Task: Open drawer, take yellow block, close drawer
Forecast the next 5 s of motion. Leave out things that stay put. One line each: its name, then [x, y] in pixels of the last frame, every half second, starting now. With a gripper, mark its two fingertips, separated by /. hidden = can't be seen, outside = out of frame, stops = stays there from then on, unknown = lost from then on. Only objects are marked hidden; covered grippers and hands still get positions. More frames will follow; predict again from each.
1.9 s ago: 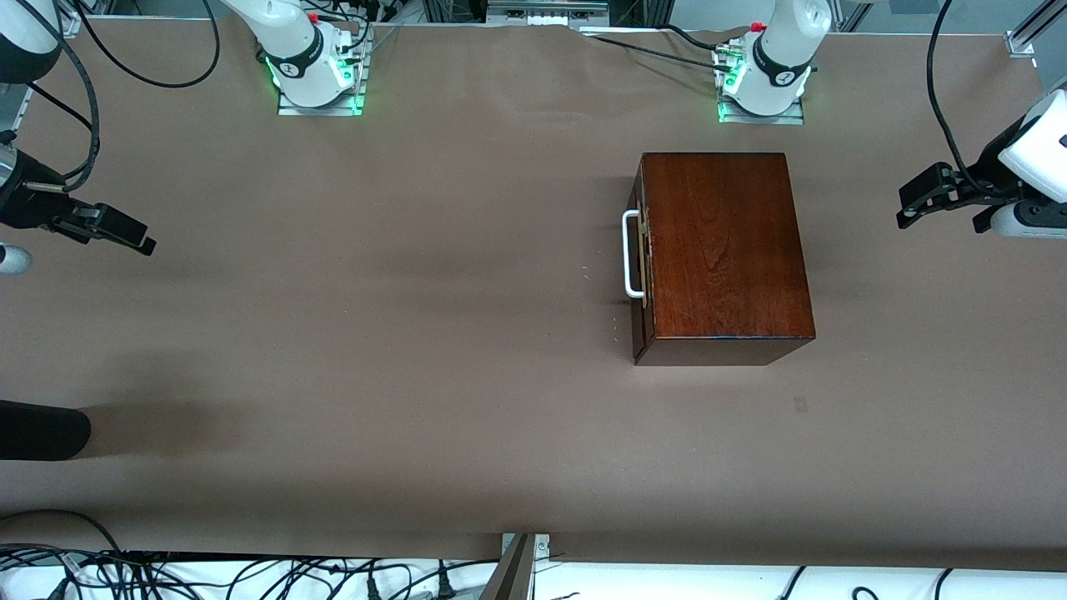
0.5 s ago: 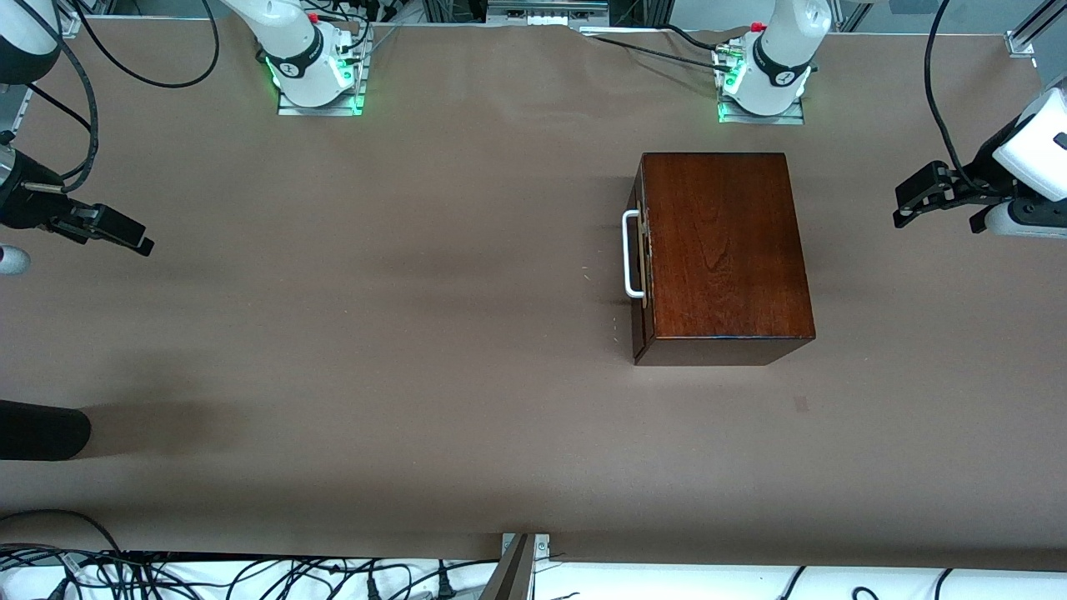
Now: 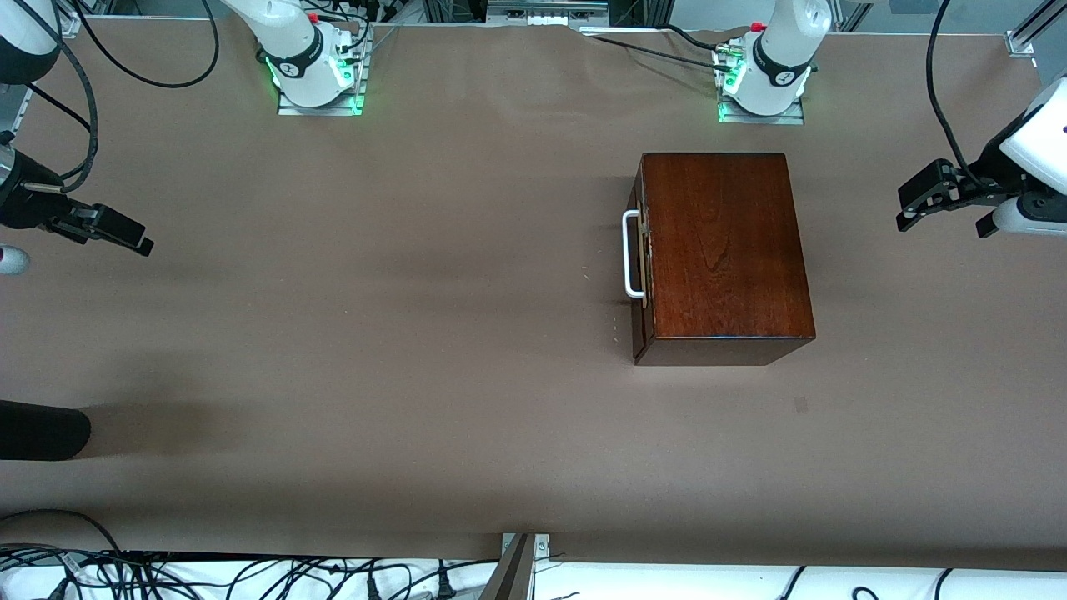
robot's left gripper: [902, 224]/[976, 230] [880, 228]/[955, 237] [830, 227]/[902, 236] [767, 229]/[839, 237] [651, 209]/[718, 212] [584, 210]/[642, 210] [573, 242]/[623, 242] [582, 254]/[629, 255] [587, 256]/[633, 257] [586, 258]/[632, 258] [575, 257]/[621, 256]

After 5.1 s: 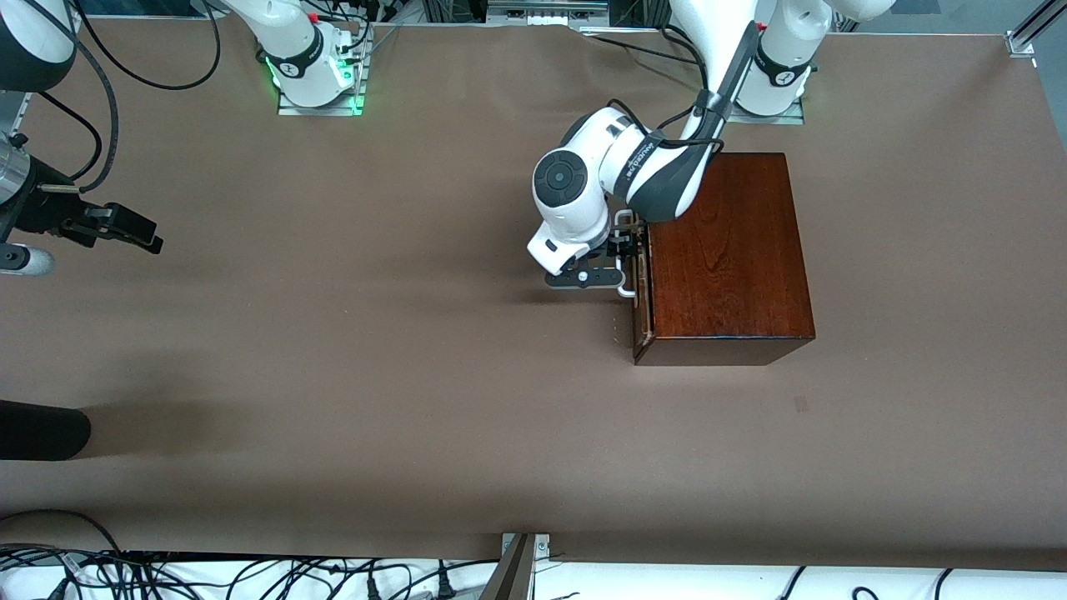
wooden drawer with white handle: [710, 257] [684, 257] [658, 257] [637, 257] [625, 257] stops
yellow block: hidden [634, 243] [611, 243] [590, 243] [578, 243] stops
robot's left gripper: [572, 257]/[618, 256] [545, 255]/[591, 250] [520, 250]/[566, 244] [497, 252]/[543, 243] [482, 247]/[528, 239] [494, 222]/[543, 213] [558, 219]/[616, 207] [669, 211]/[735, 206] [836, 205]/[904, 210] [872, 179]/[943, 183] [896, 191]/[967, 191]
robot's right gripper: [96, 242]/[157, 248] [97, 240]/[158, 246] [99, 239]/[159, 245] [101, 239]/[161, 244] [102, 239]/[162, 244] [133, 239]/[194, 241] [183, 236]/[245, 236] [256, 234]/[315, 227] [335, 229]/[392, 220] [409, 226]/[464, 209] [486, 220]/[536, 190]

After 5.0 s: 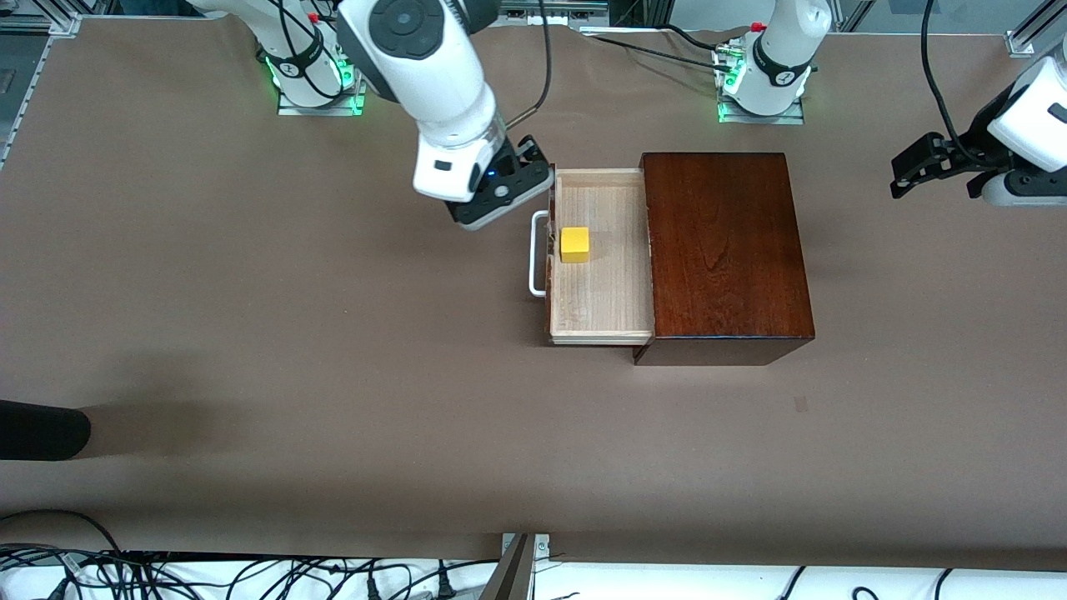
yellow block: [574, 243] [574, 243] [574, 243] [574, 243] [574, 243] [574, 243] [574, 243] [574, 243] [573, 240] [570, 230] [552, 232]
robot's right gripper: [482, 220]/[532, 191] [531, 229]/[566, 189] [565, 237]/[589, 195] [573, 243]/[585, 199] [568, 253]/[575, 209] [573, 258]/[579, 216] [573, 262]/[578, 221] [575, 266]/[578, 227] [574, 263]/[575, 240] [574, 254]/[574, 230] [558, 241]/[561, 214]

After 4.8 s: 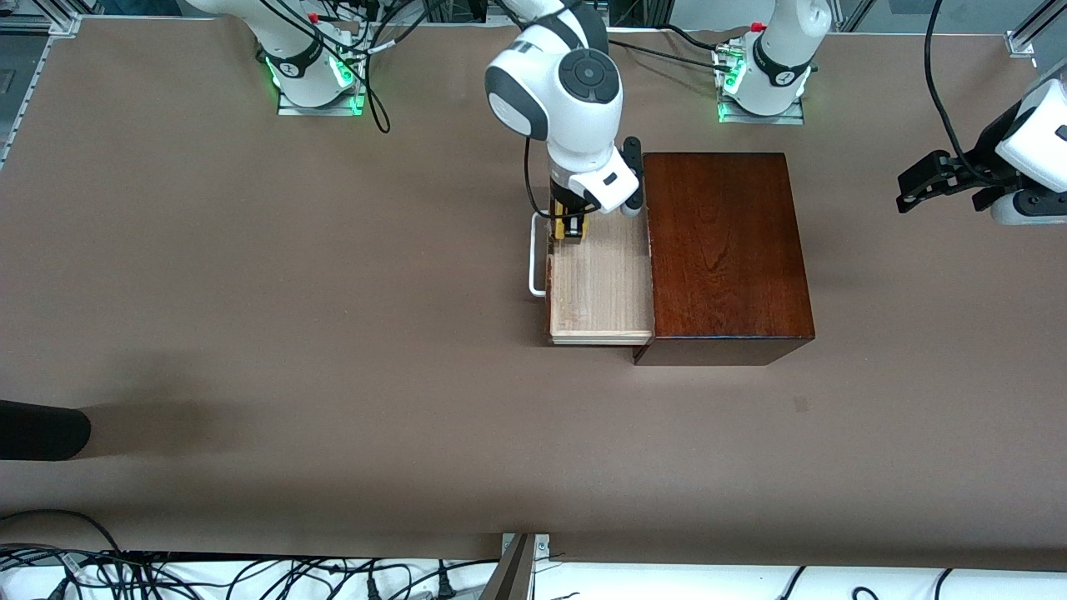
yellow block: [568, 223] [523, 247] [445, 268] [351, 284] [284, 280] [237, 276] [239, 278] [250, 281] stops
robot's left gripper: [901, 205]/[972, 203] [888, 212]/[958, 211] [863, 210]/[933, 212] [726, 223]/[791, 228] [600, 225]/[658, 220] [524, 204]/[577, 194] [489, 203]/[534, 183] [473, 226]/[512, 200] [482, 237]/[500, 224] [508, 255]/[508, 255] [517, 261]/[517, 260]
robot's right gripper: [569, 240]/[570, 214] [520, 260]/[528, 233] [434, 292]/[452, 266] [331, 297]/[356, 276] [271, 288]/[298, 273] [222, 280]/[250, 271] [223, 279]/[249, 274] [233, 282]/[258, 280] [249, 289]/[272, 286] [247, 289]/[271, 286] [242, 296]/[282, 285]

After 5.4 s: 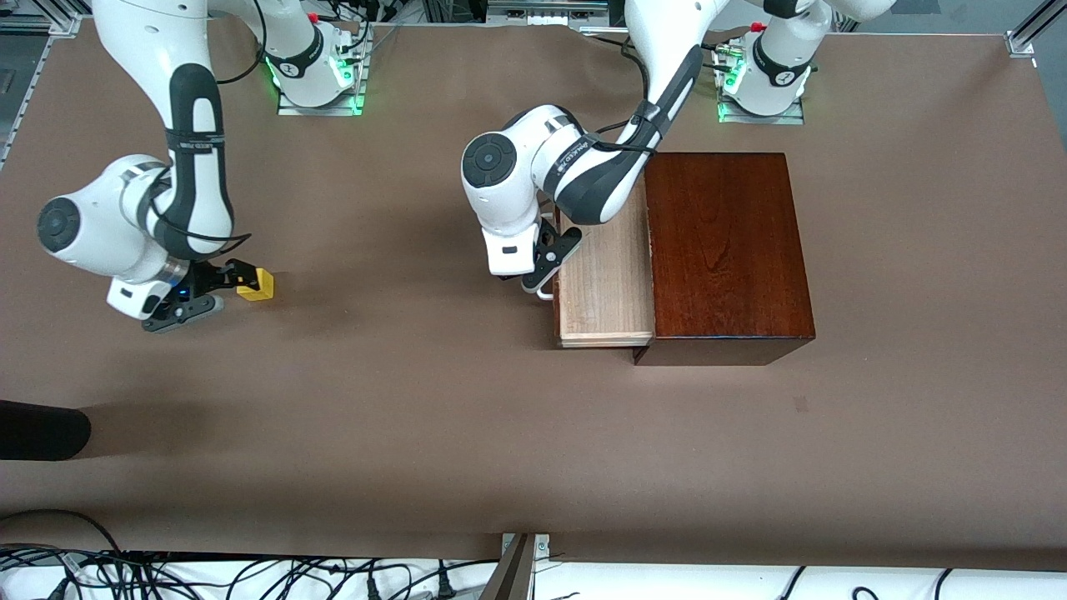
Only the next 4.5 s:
wooden drawer with white handle: [630, 258] [646, 258] [675, 258] [710, 257] stops
robot's left gripper: [527, 267]/[528, 267] [543, 266]/[543, 265] [567, 265]/[568, 265] [617, 278]/[617, 277] [606, 271]/[610, 268] [588, 250]/[625, 229] [680, 235]/[740, 218] [791, 215]/[858, 211] [840, 204]/[907, 208] [846, 207]/[914, 210]
robot's right gripper: [213, 301]/[255, 286] [186, 317]/[231, 296] [181, 319]/[227, 297] [183, 320]/[230, 298] [177, 304]/[229, 285] [139, 268]/[198, 253] [119, 240]/[180, 237] [62, 226]/[126, 228] [67, 221]/[132, 222] [68, 221]/[133, 223]

